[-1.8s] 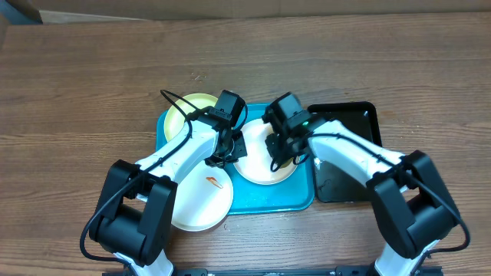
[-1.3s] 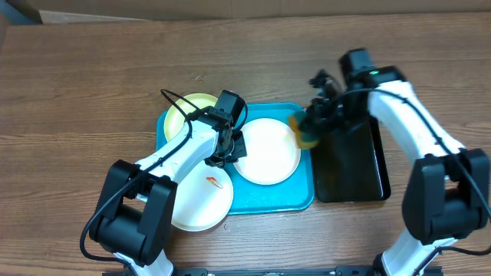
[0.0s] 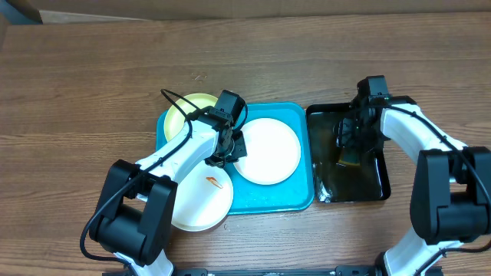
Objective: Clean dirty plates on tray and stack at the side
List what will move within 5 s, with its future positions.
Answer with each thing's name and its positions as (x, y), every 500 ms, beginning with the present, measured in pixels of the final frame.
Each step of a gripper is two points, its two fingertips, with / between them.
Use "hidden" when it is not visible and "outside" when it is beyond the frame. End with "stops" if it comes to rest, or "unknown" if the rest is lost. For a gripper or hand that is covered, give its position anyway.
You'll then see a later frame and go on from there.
white plate: (267, 151) (267, 151) (267, 151) (267, 151) (267, 151) (267, 151) (268, 152) (263, 146) (273, 136) (296, 126) (319, 117)
robot's left gripper: (232, 157)/(232, 157) (231, 157)/(233, 157) (230, 157)/(233, 157) (229, 158)/(234, 156) (229, 158)/(234, 156) (228, 157)/(236, 155) (233, 157)/(233, 157) (229, 145)/(229, 145) (227, 129)/(227, 129) (238, 104)/(238, 104) (283, 104)/(283, 104)
robot's right gripper: (339, 143)/(361, 146) (336, 151)/(357, 154) (346, 165)/(348, 165) (344, 152)/(364, 154) (343, 145)/(367, 148) (346, 120)/(382, 126) (392, 114)/(426, 132) (396, 114)/(430, 132) stops

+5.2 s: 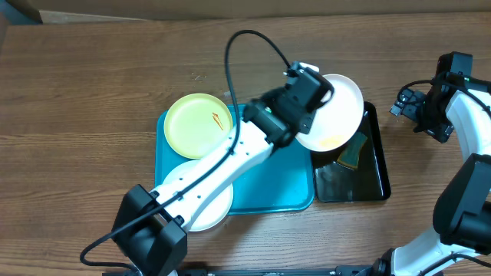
white plate: (328, 113) (340, 112) (348, 106) (344, 100) (317, 101) (220, 94) (86, 95) (100, 109) (110, 120) stops
robot's left gripper: (293, 104)/(293, 104) (318, 104)/(318, 104) (331, 95)/(331, 95) (331, 84)/(331, 84) (311, 98)/(312, 98) (167, 79)/(167, 79) (58, 116)/(58, 116) (82, 139)/(82, 139) (94, 127)/(105, 113) (156, 121)/(173, 113) (155, 123)/(172, 117)

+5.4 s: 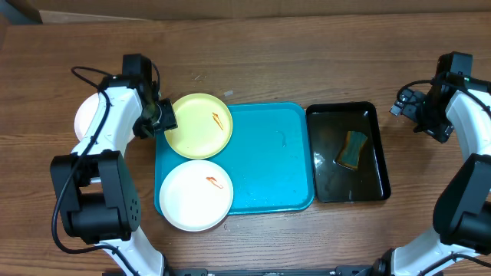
yellow-green plate: (198, 126) (198, 126) (199, 125) (208, 125) (231, 133) (253, 141) (266, 146) stops
robot's left gripper: (158, 131)/(174, 126) (163, 135)/(172, 131) (165, 135)/(172, 133) (174, 133)/(175, 133) (207, 139)/(208, 139) (226, 141)/(238, 140) (230, 135)/(239, 135) (229, 140)/(237, 140) stops
robot's right gripper: (396, 114)/(430, 132) (396, 114)/(430, 132) (396, 114)/(430, 132) (396, 114)/(430, 132) (396, 114)/(430, 132) (396, 114)/(430, 132) (396, 114)/(430, 132) (396, 114)/(430, 132) (396, 114)/(430, 132) (377, 116)/(406, 137) (353, 133)/(377, 147)

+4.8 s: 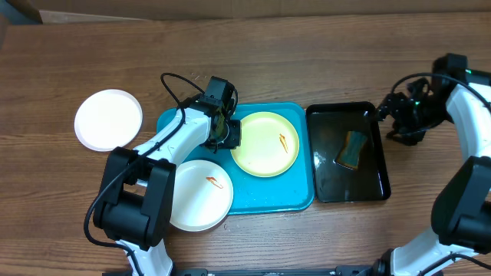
green and yellow sponge: (351, 150) (351, 151) (350, 157) (351, 164) (350, 164) (350, 163) (349, 163) (348, 163) (350, 158) (352, 153) (331, 139)
robot's right gripper: (366, 121)/(385, 137) (342, 146)/(369, 155) (346, 173)/(356, 176) (340, 162)/(366, 167) (349, 155)/(355, 156) (338, 153)/(360, 157) (346, 161)/(355, 162) (351, 162)/(351, 162) (353, 151)/(353, 151) stops

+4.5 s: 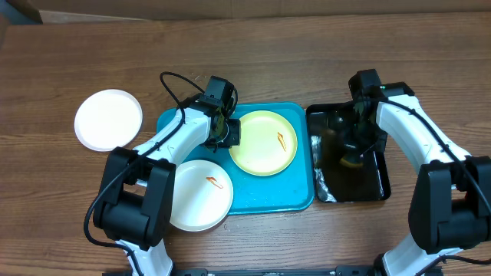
green and yellow sponge: (352, 153) (331, 139) (310, 125) (295, 127) (285, 142) (285, 142) (285, 144) (281, 142) (292, 132) (335, 144) (344, 156)
robot's right gripper: (355, 152)/(355, 152) (353, 154)/(353, 154) (340, 123)/(340, 123) (286, 121)/(286, 121) (282, 136)/(292, 132) (277, 139)/(292, 134) (290, 141)/(290, 141) (269, 146)/(269, 146) (279, 133)/(280, 133) (346, 146)/(347, 146) (337, 158)/(357, 161)

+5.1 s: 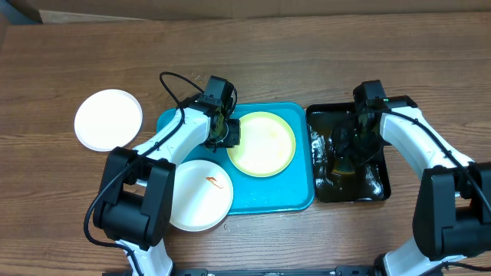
yellow-green plate: (262, 144) (262, 144) (262, 144) (262, 144) (262, 144) (262, 144) (262, 144) (262, 144) (262, 144) (263, 141) (261, 128)
green and yellow sponge: (344, 159) (347, 164) stops
robot's left gripper: (227, 141)/(233, 141) (227, 141)/(233, 141) (227, 141)/(234, 141) (227, 141)/(234, 141) (227, 141)/(234, 141) (226, 141)/(234, 141) (223, 141)/(237, 141) (222, 141)/(239, 141) (226, 141)/(236, 140) (231, 139)/(231, 139) (229, 121)/(229, 121)
robot's right gripper: (337, 157)/(358, 161) (343, 171)/(349, 172) (336, 165)/(358, 170) (343, 165)/(349, 166) (335, 153)/(356, 157) (341, 155)/(348, 156) (337, 144)/(359, 148) (343, 141)/(373, 148) (389, 128)/(421, 148) (401, 128)/(432, 150) (401, 128)/(432, 150)

